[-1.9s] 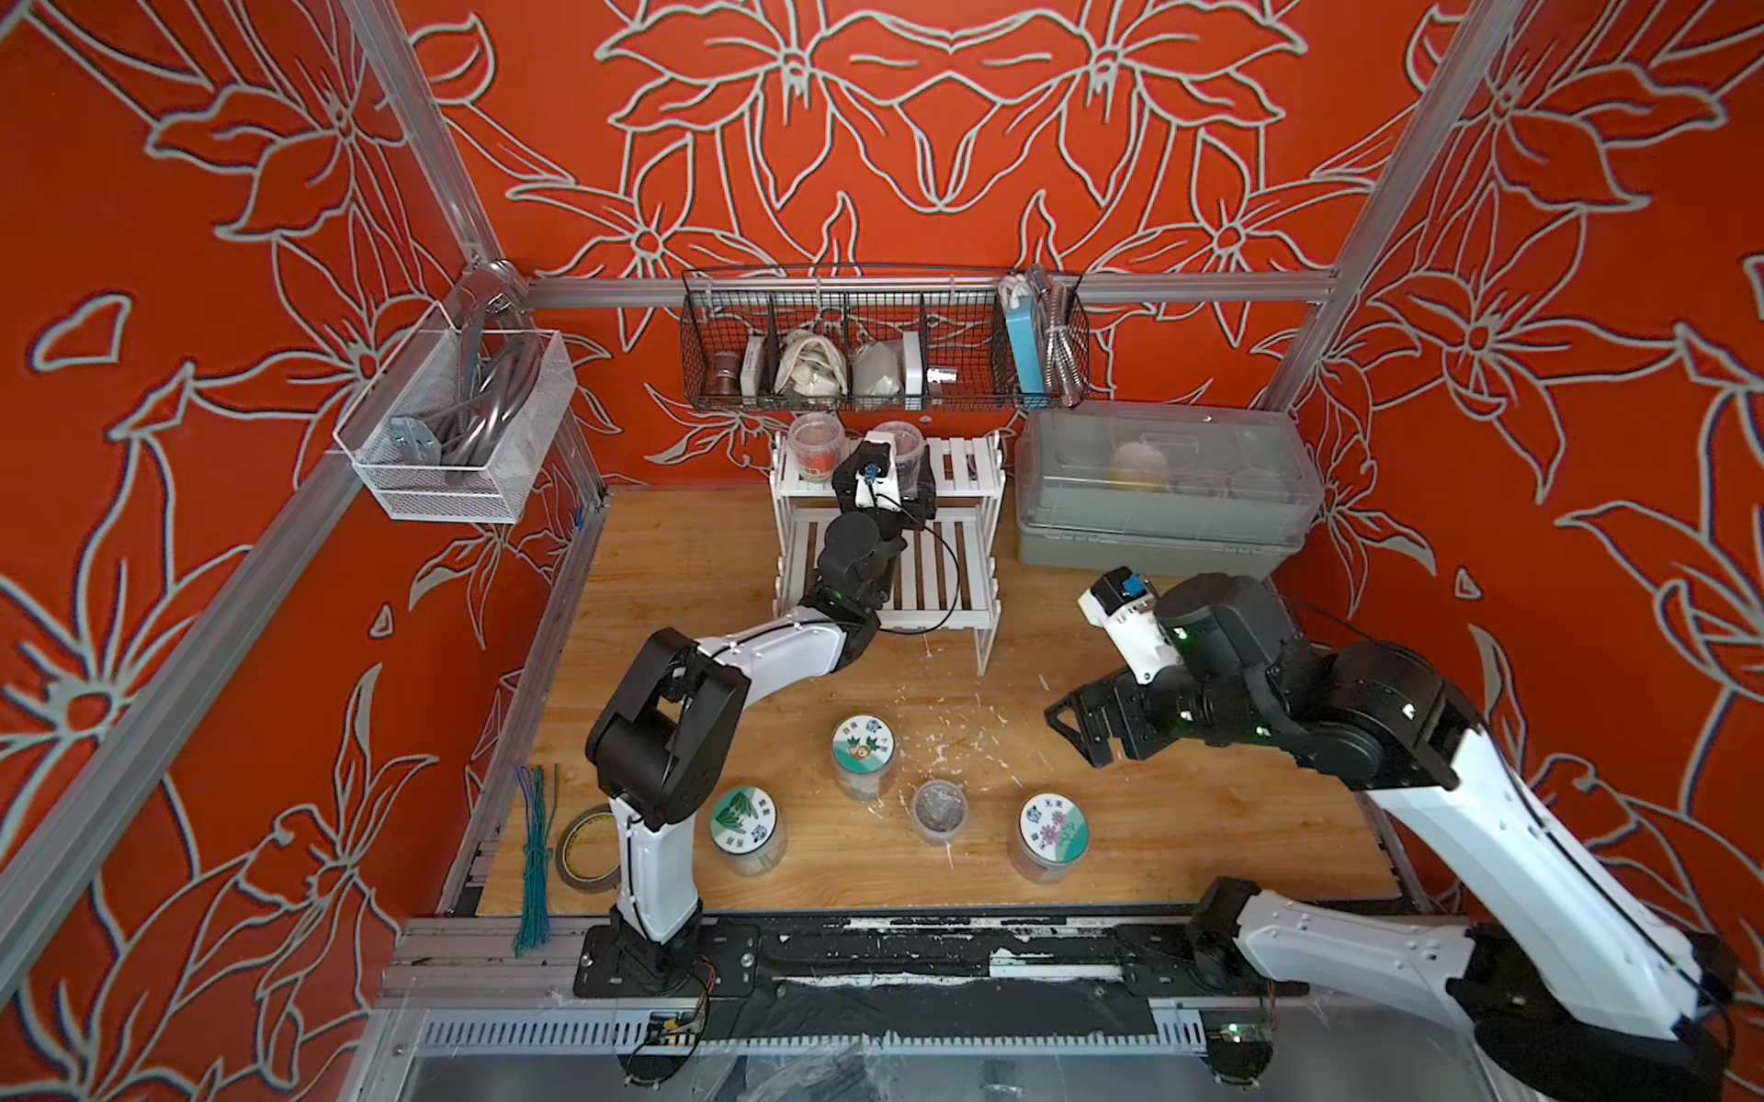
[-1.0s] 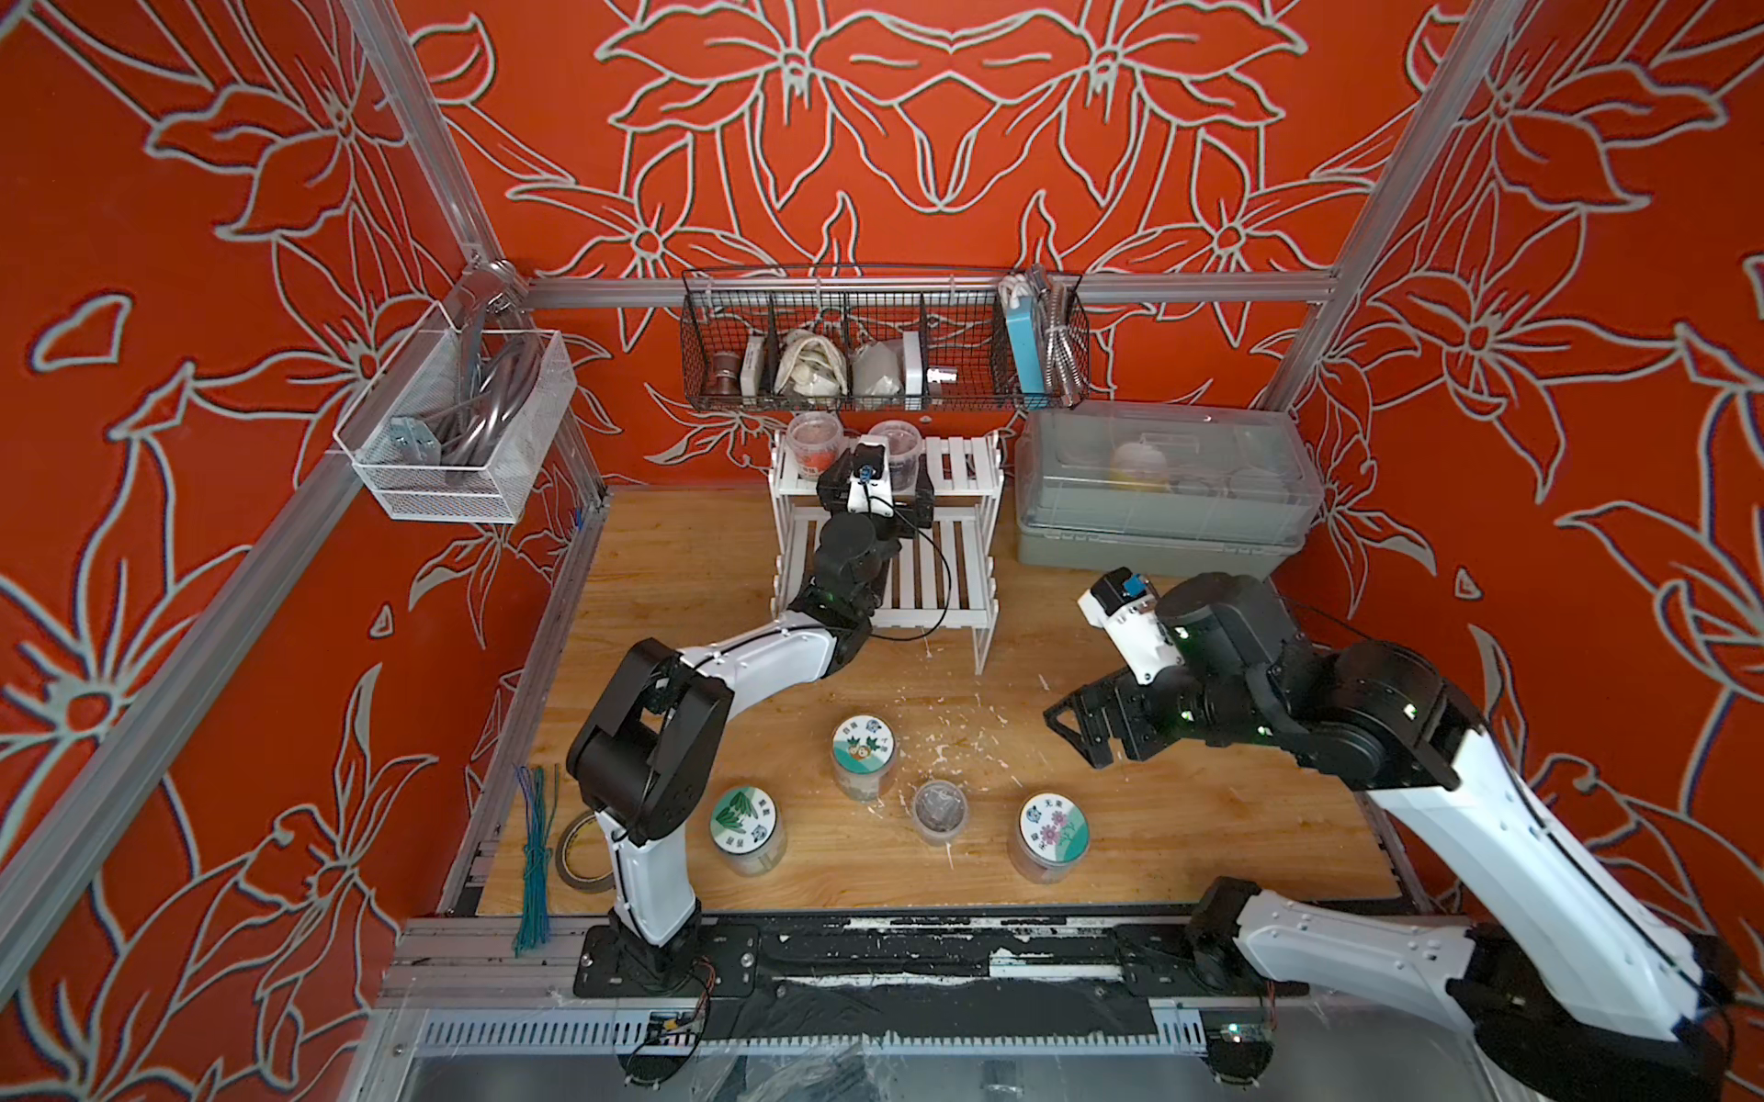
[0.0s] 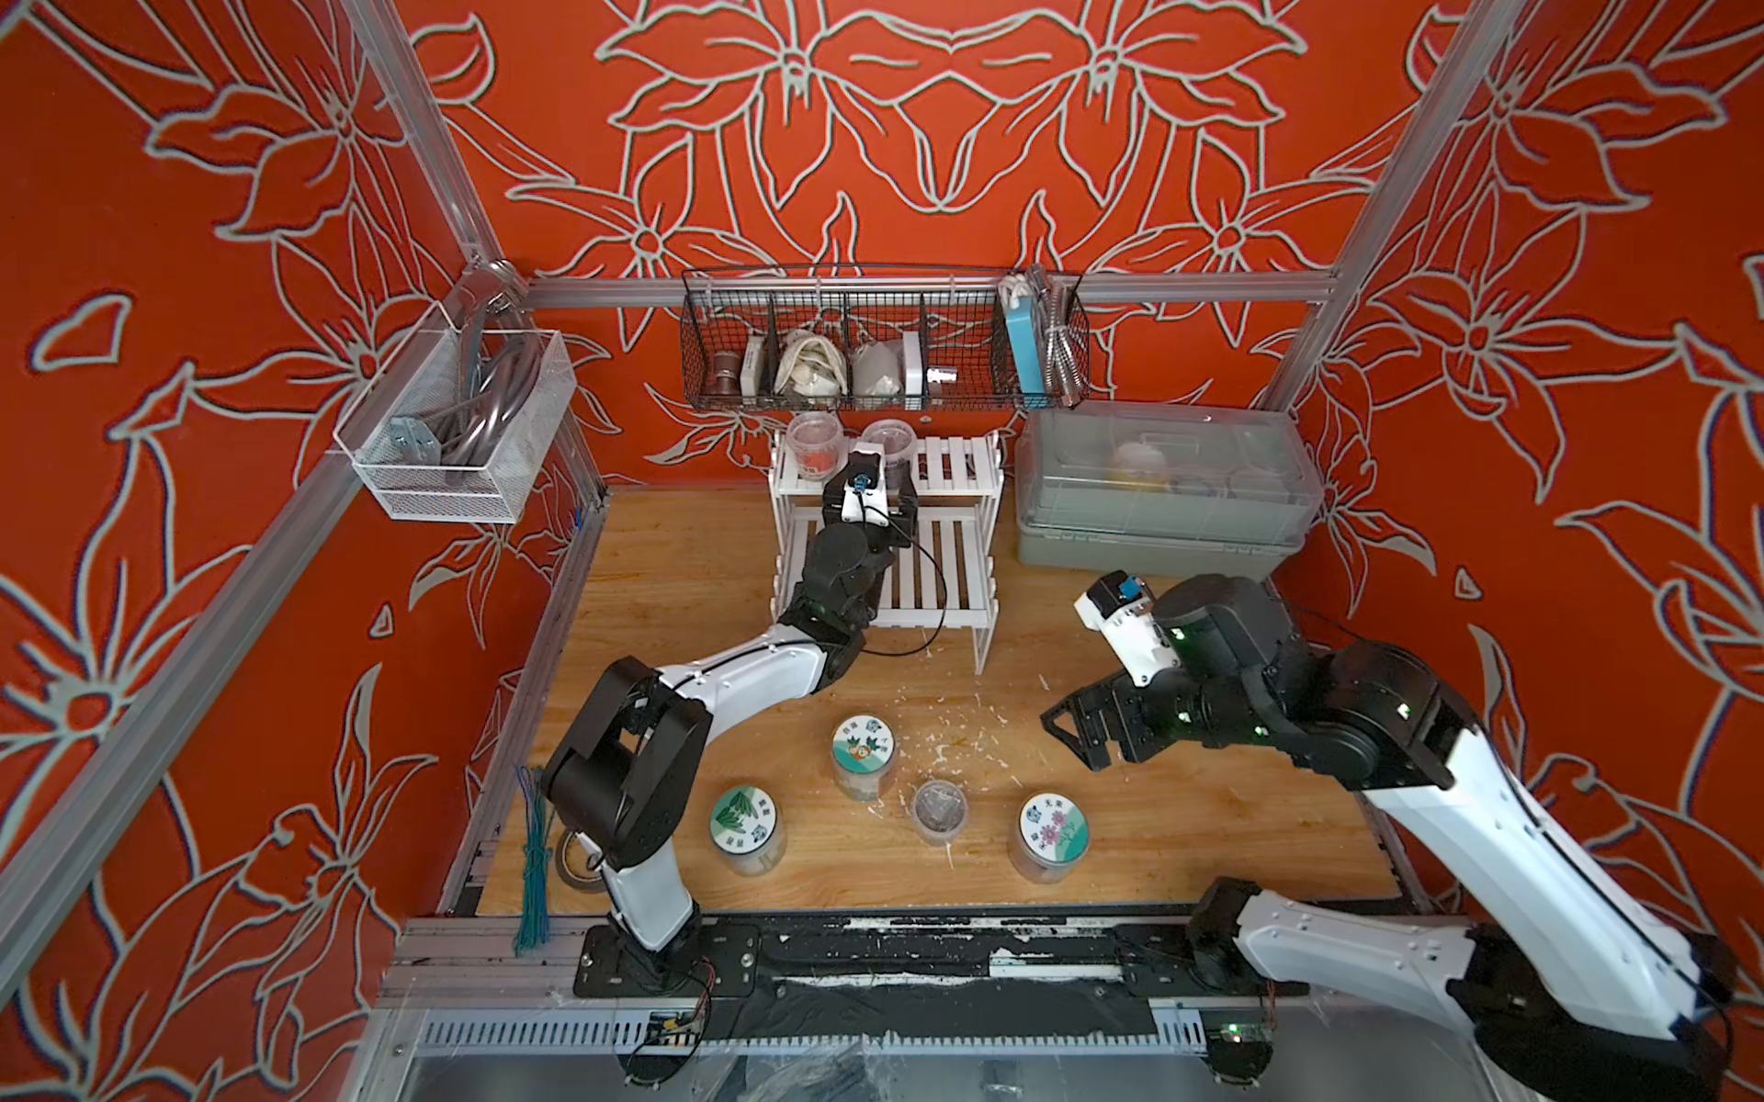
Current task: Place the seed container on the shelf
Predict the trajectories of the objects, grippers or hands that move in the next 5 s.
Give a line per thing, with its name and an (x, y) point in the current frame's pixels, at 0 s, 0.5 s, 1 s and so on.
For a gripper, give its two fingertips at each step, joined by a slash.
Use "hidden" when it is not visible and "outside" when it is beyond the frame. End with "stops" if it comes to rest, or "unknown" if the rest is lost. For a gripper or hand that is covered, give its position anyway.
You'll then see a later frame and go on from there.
robot's left gripper: (858, 457)/(908, 463) (865, 448)/(915, 453) (860, 443)/(912, 448) (836, 485)/(896, 496) (766, 545)/(831, 558) (692, 631)/(774, 642) (683, 645)/(766, 658) (683, 647)/(766, 660) stops
robot's right gripper: (1045, 720)/(1113, 685) (1046, 722)/(1114, 688) (1046, 724)/(1114, 690) (1045, 729)/(1113, 695) (1021, 742)/(1088, 715) (961, 787)/(1023, 753) (912, 834)/(972, 787) stops

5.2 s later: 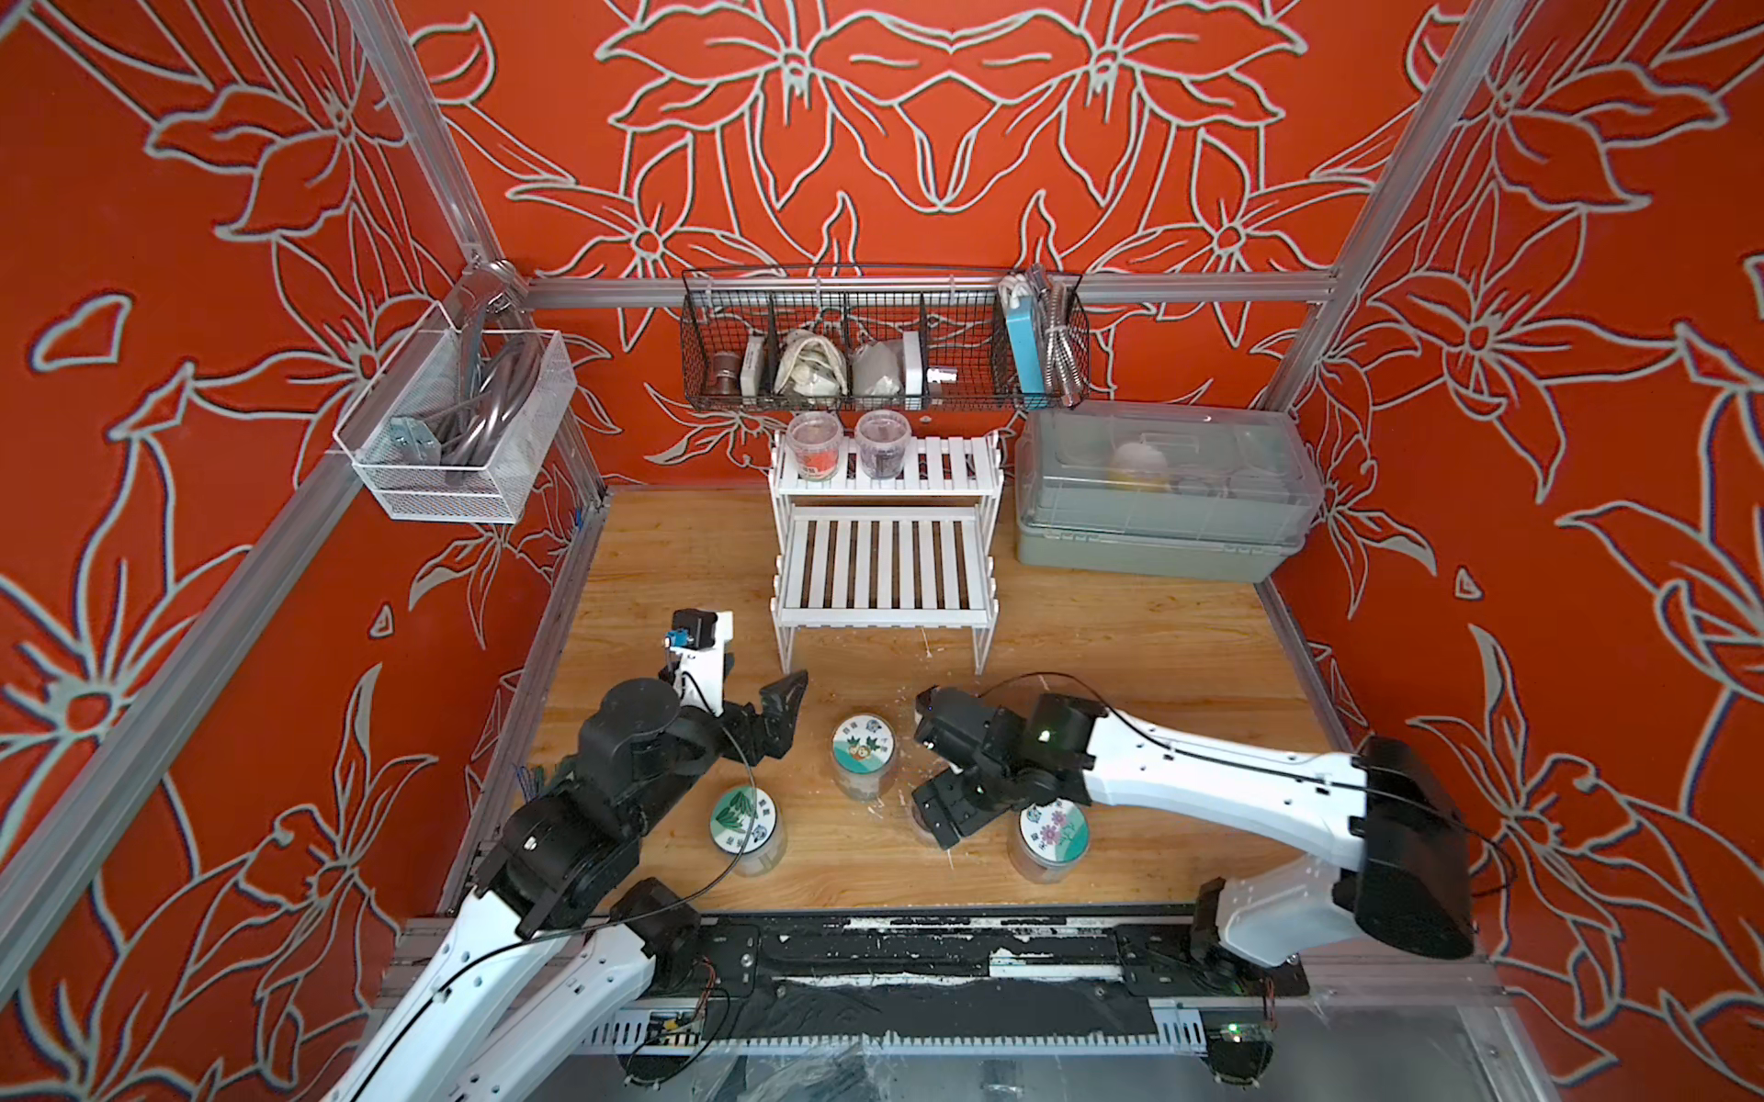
clear tub of dark seeds: (937, 810) (937, 810) hidden hidden hidden hidden hidden (923, 747) (931, 714) (949, 714) (951, 714)
robot's left gripper: (736, 659)/(805, 675) (844, 740)/(902, 770) (890, 793)/(956, 840) (898, 803)/(962, 850) (913, 793)/(969, 834) (910, 796)/(962, 835) (913, 800)/(957, 834) (903, 740)/(952, 761) (900, 711)/(948, 719) (920, 716)/(965, 721) (920, 717)/(965, 722)
robot's right gripper: (927, 818)/(987, 779) (995, 777)/(1058, 745) (1028, 770)/(1094, 741) (1031, 770)/(1098, 743) (1037, 771)/(1103, 744) (1039, 772)/(1106, 745) (1039, 774)/(1104, 747) (1019, 757)/(1072, 718) (970, 768)/(998, 698) (953, 773)/(975, 696) (942, 763)/(961, 699)

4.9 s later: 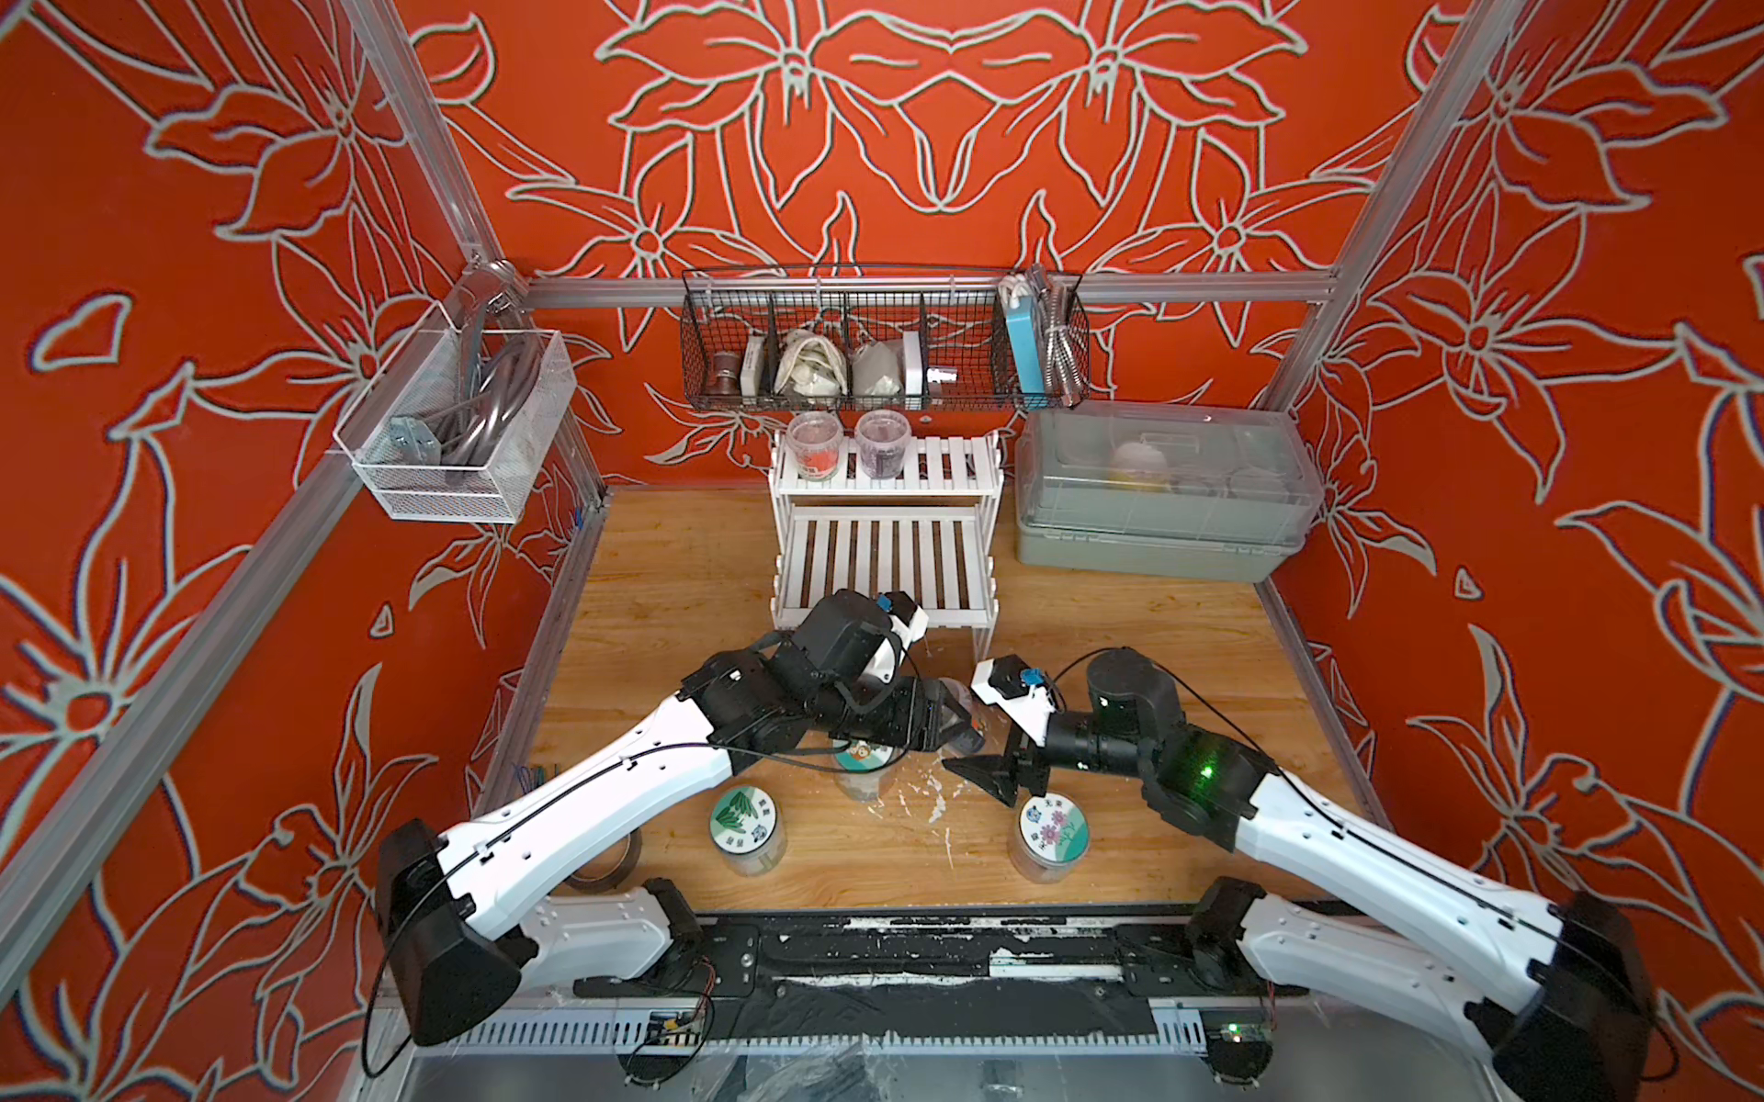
clear tub of dark seeds: (951, 714) (951, 714) (952, 711) (953, 708) (955, 681) (956, 561) (943, 469) (944, 458) stops
robot's left gripper: (920, 717)/(965, 722) (921, 718)/(966, 723) (923, 720)/(968, 726) (917, 718)/(970, 725) (828, 657)/(890, 657) (797, 687)/(860, 687) (787, 694)/(849, 694) stops
robot's right gripper: (944, 764)/(964, 697) (935, 754)/(953, 693) (933, 749)/(946, 701) (932, 746)/(943, 703) (942, 722)/(959, 681) (928, 571)/(964, 542) (924, 476)/(964, 455) (917, 463)/(956, 445) (918, 456)/(957, 440) stops

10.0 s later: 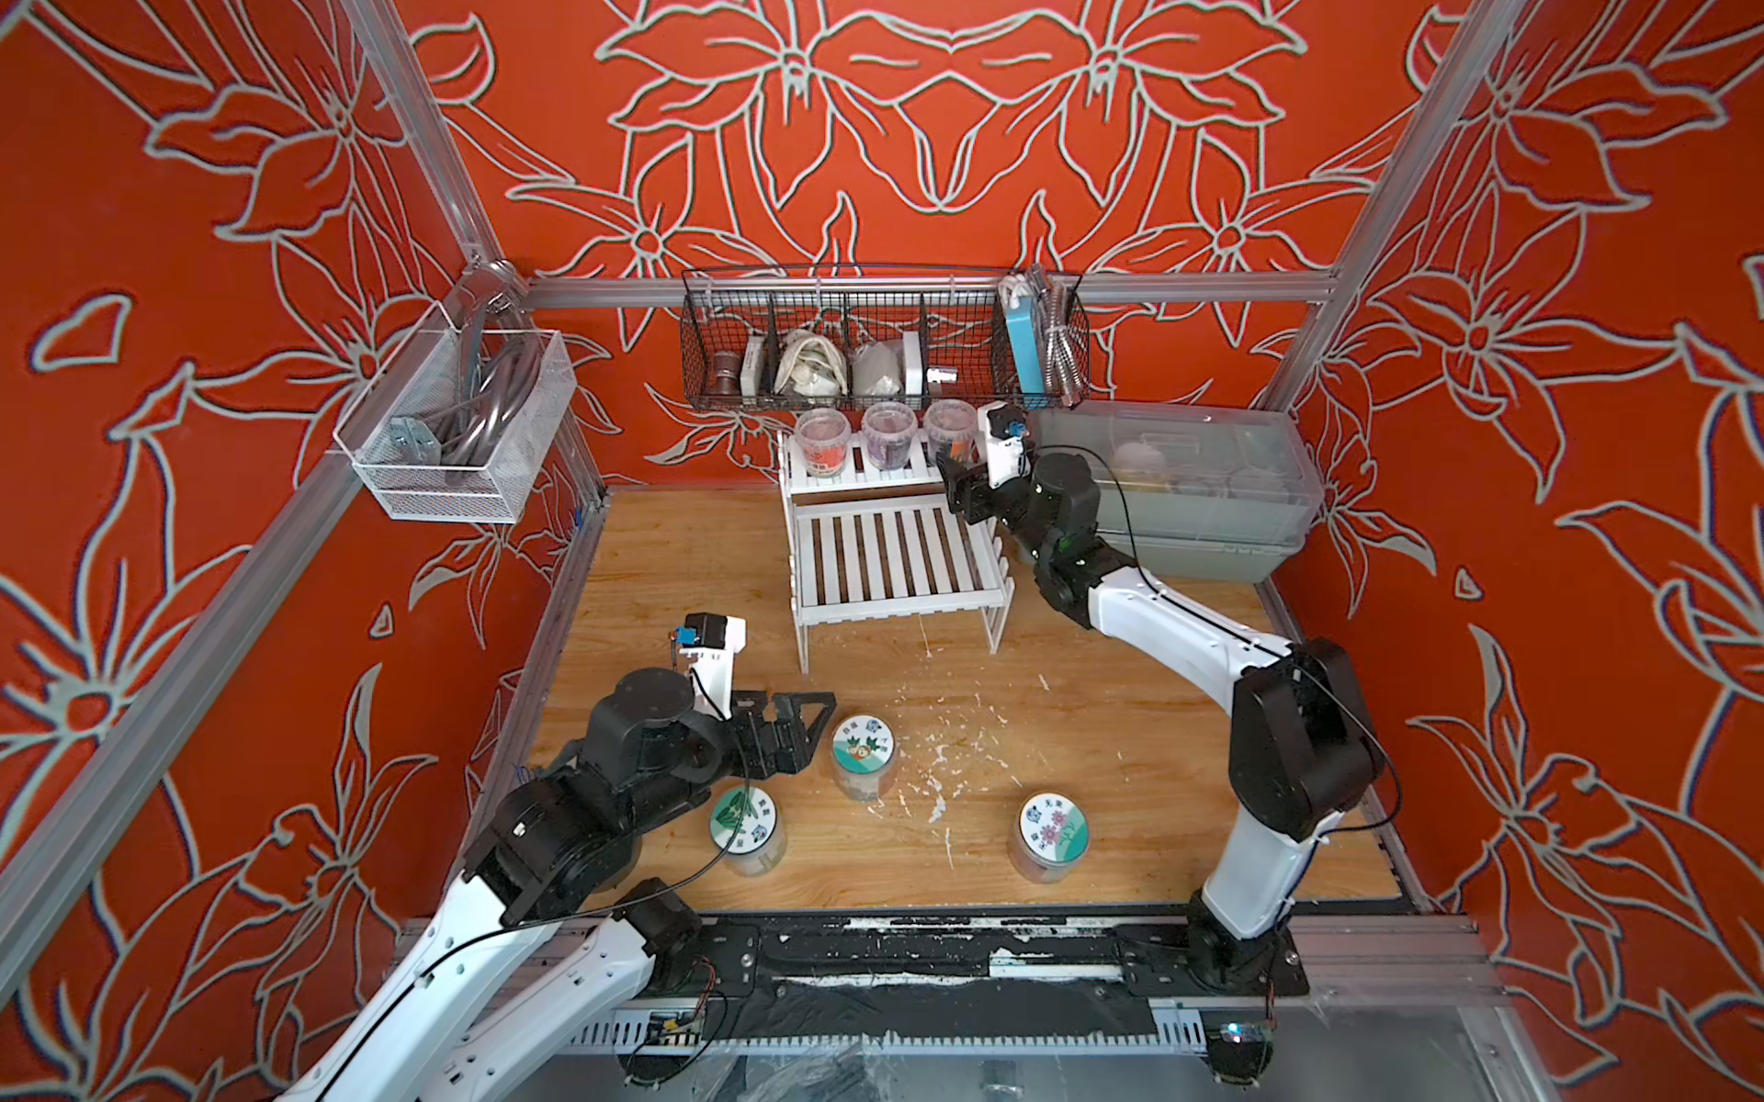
jar with pink flower lid: (1047, 838) (1047, 838) (1047, 838) (1047, 838) (1047, 838) (1047, 838) (1047, 838) (1047, 838) (1039, 824) (1016, 768) (1007, 753)
robot's left gripper: (770, 698)/(833, 700) (770, 698)/(835, 701) (772, 693)/(840, 694) (781, 690)/(849, 690) (782, 710)/(850, 712) (783, 727)/(849, 730) (785, 731)/(850, 734) (786, 734)/(852, 738) (792, 739)/(856, 744) (853, 708)/(901, 738) (949, 734)/(978, 808)
robot's right gripper: (940, 453)/(987, 435) (954, 469)/(1004, 449) (990, 529)/(1042, 504) (1031, 640)/(1082, 622) (1031, 792)/(1090, 767) (1037, 842)/(1104, 815) (1026, 851)/(1094, 824) (1020, 852)/(1086, 826) (1018, 846)/(1077, 820) (1008, 774)/(1064, 742) (1009, 775)/(1053, 731)

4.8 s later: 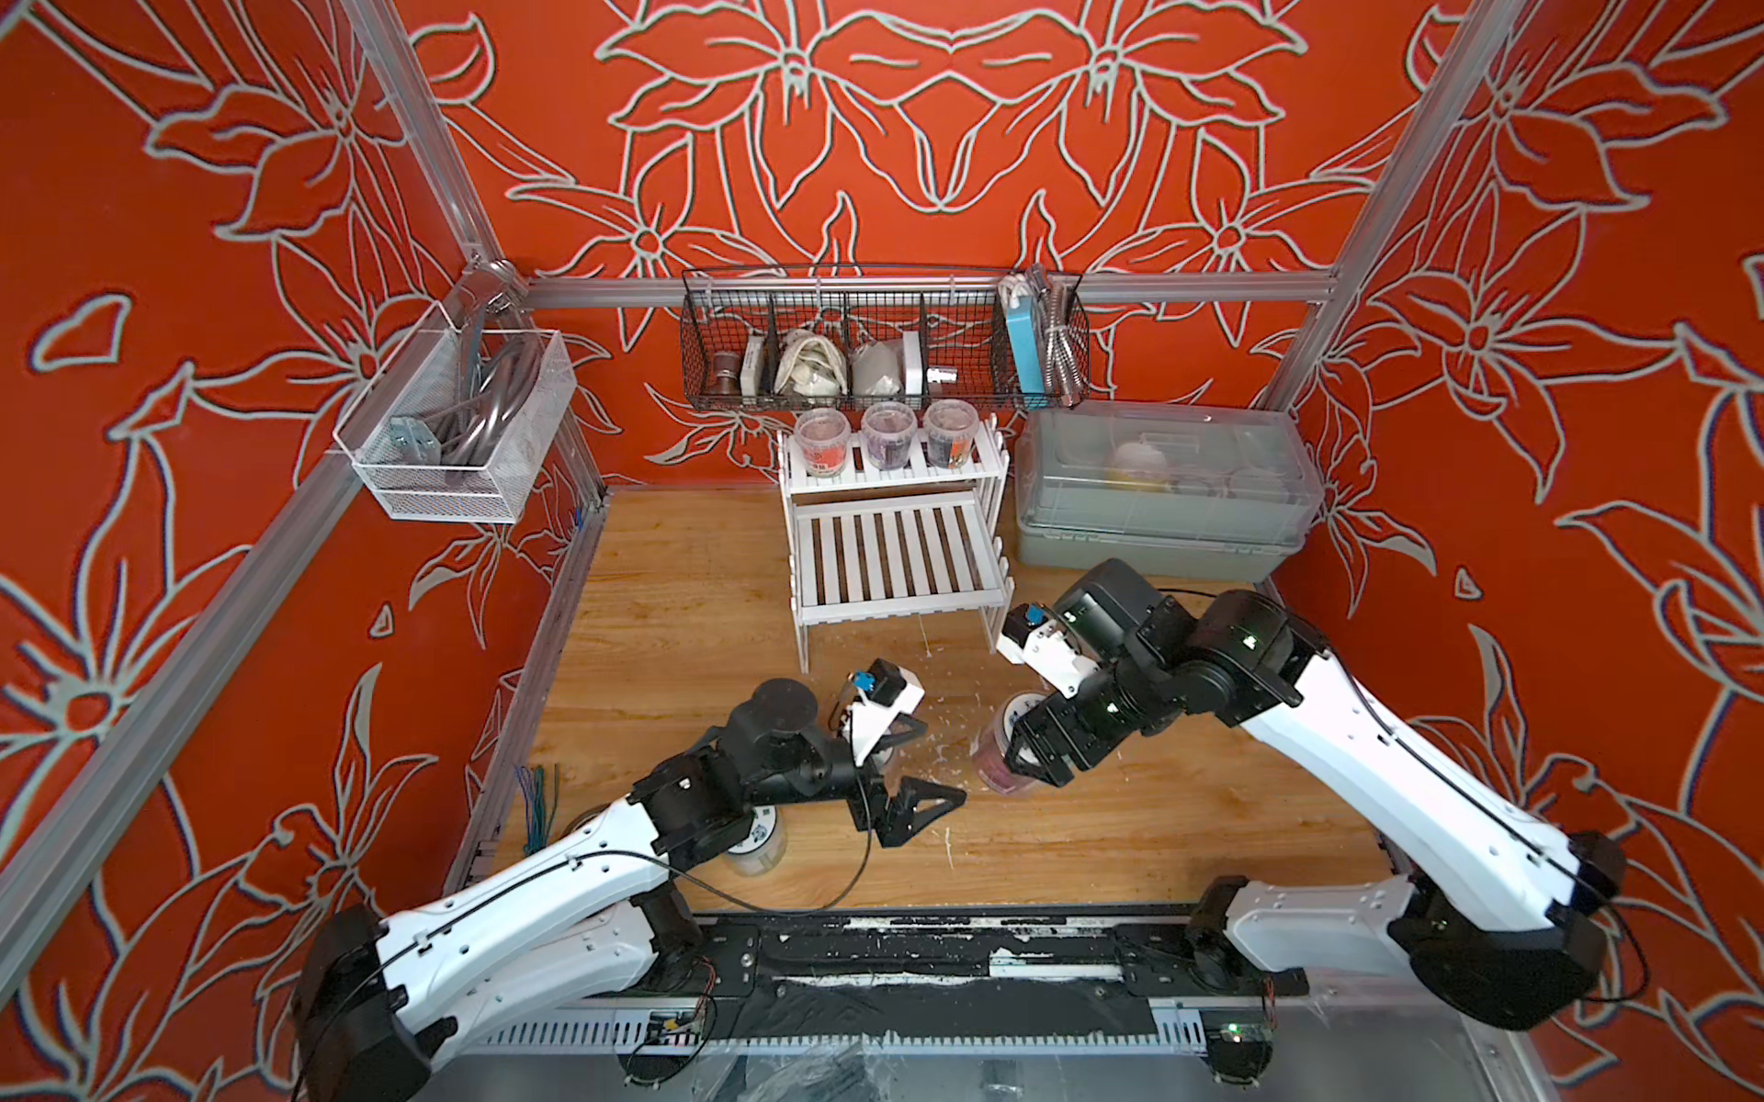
jar with pink flower lid: (1011, 747) (1001, 763) (995, 769) (992, 769) (992, 769) (979, 749) (931, 678) (889, 618) (864, 582) (843, 564) (832, 559)
robot's left gripper: (926, 732)/(961, 797) (973, 738)/(994, 818) (988, 748)/(1003, 829) (1007, 747)/(1019, 826) (1013, 759)/(1021, 825) (991, 729)/(1010, 795) (919, 656)/(966, 702) (843, 592)/(900, 605) (827, 565)/(886, 568) (819, 566)/(878, 565) (800, 561)/(860, 556)
robot's right gripper: (1009, 766)/(1058, 726) (1007, 785)/(1045, 739) (1002, 793)/(1035, 747) (999, 794)/(1030, 747) (1000, 795)/(1031, 749) (1018, 764)/(1059, 702) (1065, 757)/(1120, 699) (1045, 737)/(1107, 692) (1042, 719)/(1105, 682) stops

